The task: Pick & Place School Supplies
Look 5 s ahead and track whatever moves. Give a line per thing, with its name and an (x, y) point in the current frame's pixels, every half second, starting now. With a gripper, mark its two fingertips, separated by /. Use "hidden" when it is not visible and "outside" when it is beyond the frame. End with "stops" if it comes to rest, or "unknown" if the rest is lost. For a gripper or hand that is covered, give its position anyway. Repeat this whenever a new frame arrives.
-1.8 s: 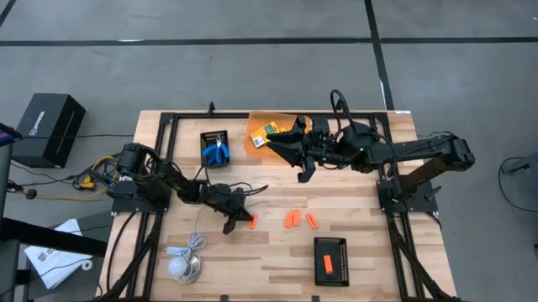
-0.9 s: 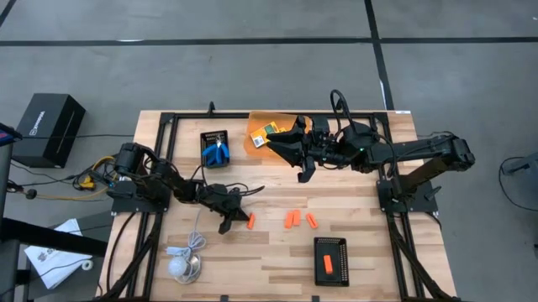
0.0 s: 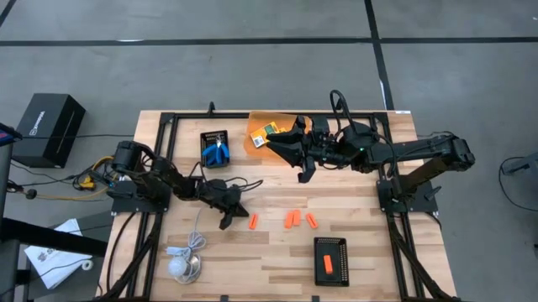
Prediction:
robot's left gripper: (249, 216)/(249, 216) (251, 218)/(251, 218) (252, 218)/(252, 219) (253, 219)/(253, 219) (252, 221)/(251, 221) (249, 221)/(249, 221) (249, 221)/(249, 221) (249, 220)/(249, 220) (247, 220)/(247, 220) (246, 222)/(246, 222) (237, 219)/(237, 219)

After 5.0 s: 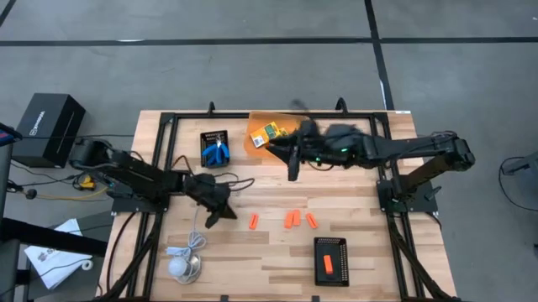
orange eraser: (312, 221) hidden (312, 221) (312, 221) (310, 222) (308, 223) (307, 223) (303, 222) stops
robot's right gripper: (266, 147)/(269, 141) (305, 205)/(307, 203) (314, 220)/(316, 219) (314, 217)/(316, 215) (309, 220)/(311, 218) (307, 221)/(309, 220) (309, 225)/(310, 225) (304, 220)/(304, 219) (301, 207)/(301, 207) (300, 218)/(304, 216) (296, 222)/(305, 219)

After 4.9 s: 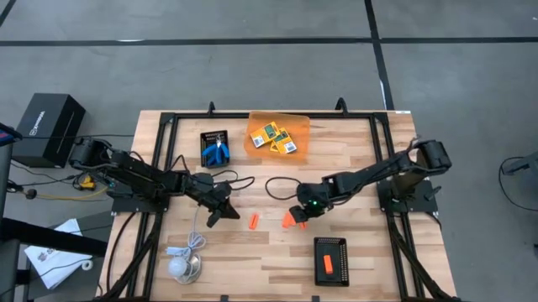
orange eraser: (301, 221) (301, 221) (301, 221) (301, 221) (302, 221) (302, 220) (301, 215) (300, 209) hidden hidden (300, 208)
robot's left gripper: (240, 218)/(240, 218) (239, 220)/(239, 221) (238, 222)/(238, 222) (237, 223)/(237, 223) (234, 224)/(234, 224) (231, 225)/(231, 225) (231, 225)/(231, 225) (233, 224)/(233, 224) (238, 217)/(238, 217) stops
robot's right gripper: (296, 221)/(304, 218) (299, 218)/(308, 214) (299, 221)/(309, 217) (299, 221)/(309, 217) (296, 223)/(306, 219) (303, 219)/(304, 218) (299, 211)/(299, 211) (307, 207)/(307, 207) (300, 205)/(305, 203) (289, 204)/(293, 202) (291, 203)/(295, 202)

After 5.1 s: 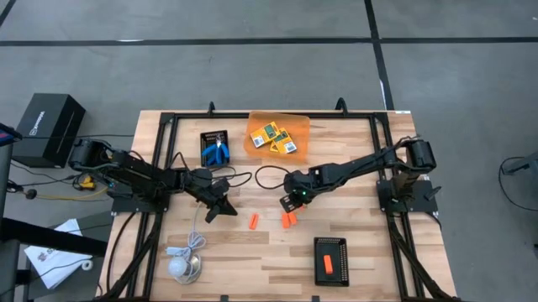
robot's right gripper: (292, 203)/(294, 202) (296, 202)/(296, 202) (297, 204)/(297, 204) (298, 202)/(298, 202) (301, 198)/(301, 198) (305, 196)/(305, 196) (315, 175)/(315, 175) (302, 188)/(309, 185) (299, 202)/(306, 198) (297, 200)/(304, 196) (295, 199)/(302, 195)

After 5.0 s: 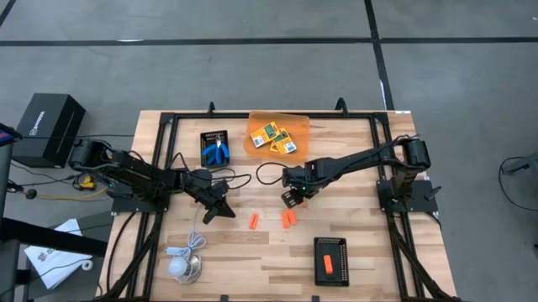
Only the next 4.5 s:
orange eraser: (301, 200) (301, 200) (302, 198) (308, 203) (324, 247) hidden (319, 270) stops
robot's left gripper: (236, 217)/(236, 217) (236, 217)/(236, 217) (236, 217)/(236, 217) (236, 217)/(236, 217) (236, 216)/(236, 216) (237, 216)/(237, 216) (247, 203)/(247, 205) (260, 204)/(260, 205) (248, 223)/(248, 223) (256, 223)/(256, 223)
robot's right gripper: (295, 199)/(302, 195) (297, 199)/(303, 196) (296, 194)/(297, 194) (303, 200)/(303, 200) (324, 255)/(325, 254) (317, 266)/(326, 262) (316, 205)/(323, 202) (295, 187)/(298, 184) (281, 192)/(283, 191) (292, 177)/(294, 176)

